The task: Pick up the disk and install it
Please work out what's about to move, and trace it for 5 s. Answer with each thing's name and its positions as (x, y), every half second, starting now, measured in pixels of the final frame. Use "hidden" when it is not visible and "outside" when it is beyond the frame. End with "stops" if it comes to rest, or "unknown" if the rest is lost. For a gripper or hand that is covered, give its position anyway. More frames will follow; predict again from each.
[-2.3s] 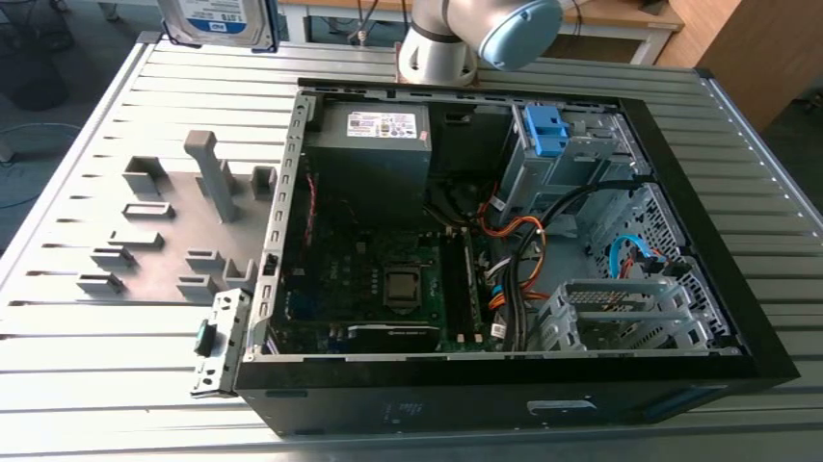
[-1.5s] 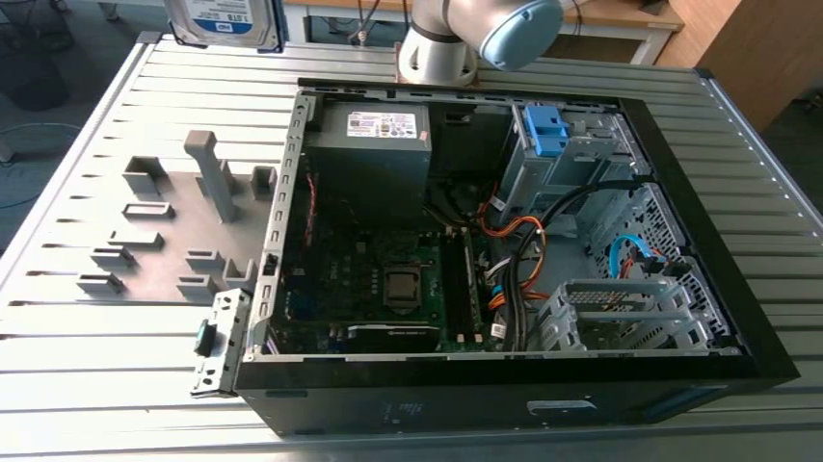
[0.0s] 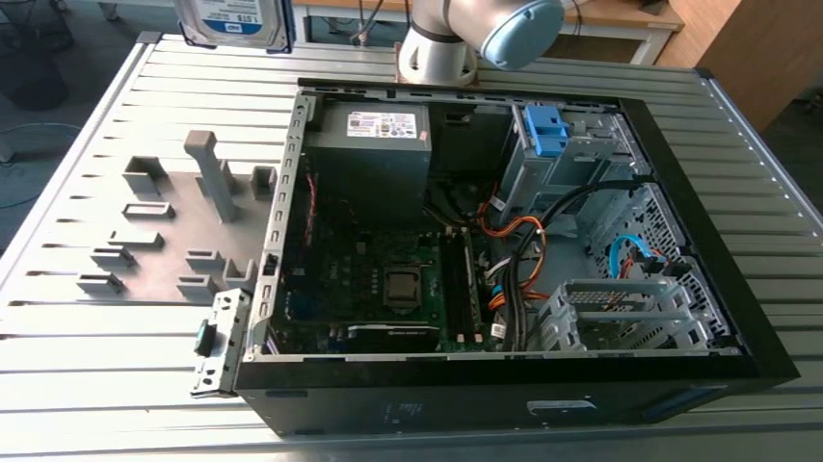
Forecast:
hard disk in blue caddy: (234, 21) (238, 21) (240, 21) (242, 21) (244, 21) (247, 21) (249, 21) (251, 21) (254, 21) stops

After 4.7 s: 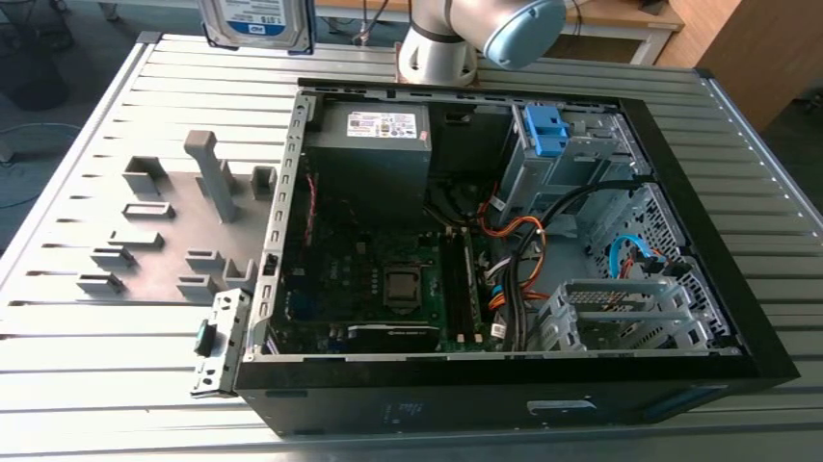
hard disk in blue caddy: (257, 22) (260, 22) (263, 22) (266, 22) (268, 22) (271, 22) (274, 22) (276, 22) (279, 22) stops

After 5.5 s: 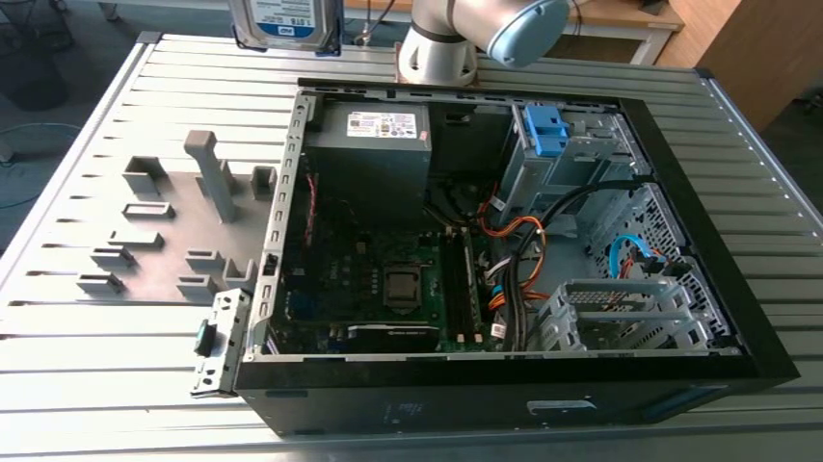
hard disk in blue caddy: (285, 22) (288, 22) (291, 22) (294, 23) (297, 23) (300, 23) (302, 23) (304, 23) (307, 23) stops

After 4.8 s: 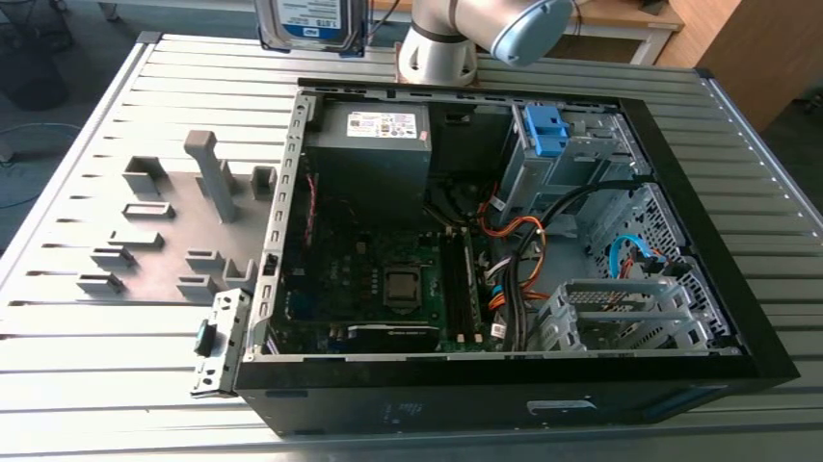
hard disk in blue caddy: (311, 23) (314, 23) (317, 23) (319, 23) (321, 23) (324, 23) (326, 23) (329, 23) (331, 23) stops

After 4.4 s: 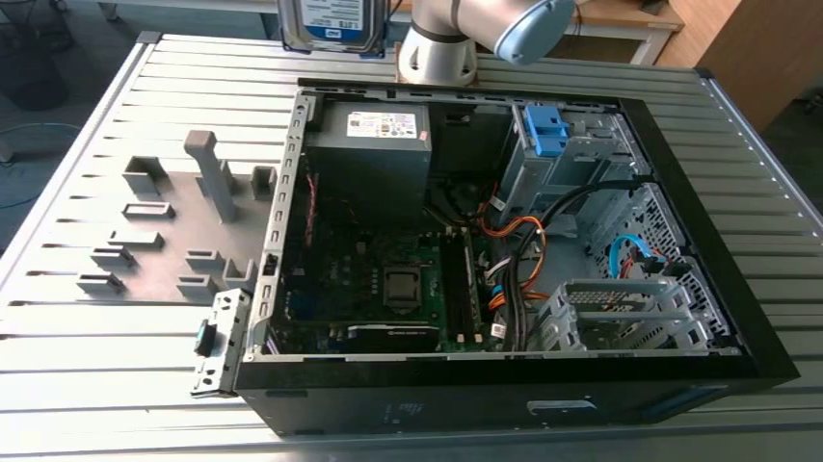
hard disk in blue caddy: (333, 23) (336, 23) (338, 23) (342, 23) (345, 23) (348, 23) (350, 24) (352, 24) (355, 24) stops

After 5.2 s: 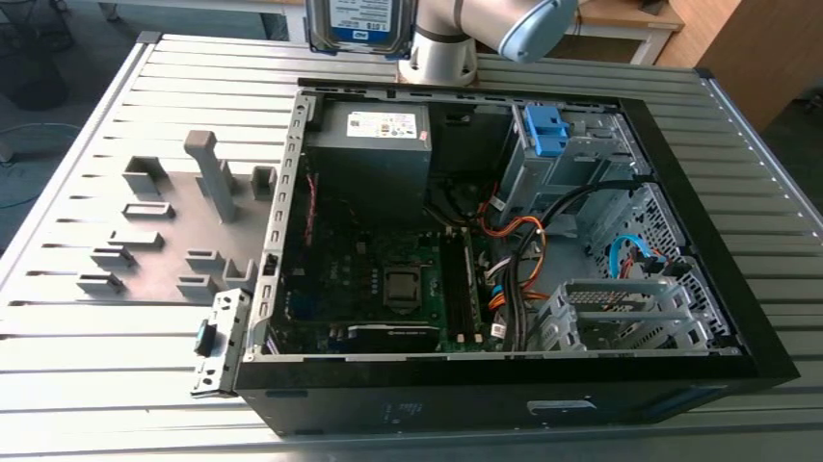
hard disk in blue caddy: (361, 24) (364, 24) (367, 24) (370, 24) (372, 24) (375, 24) (378, 24) (381, 24) (384, 24) stops

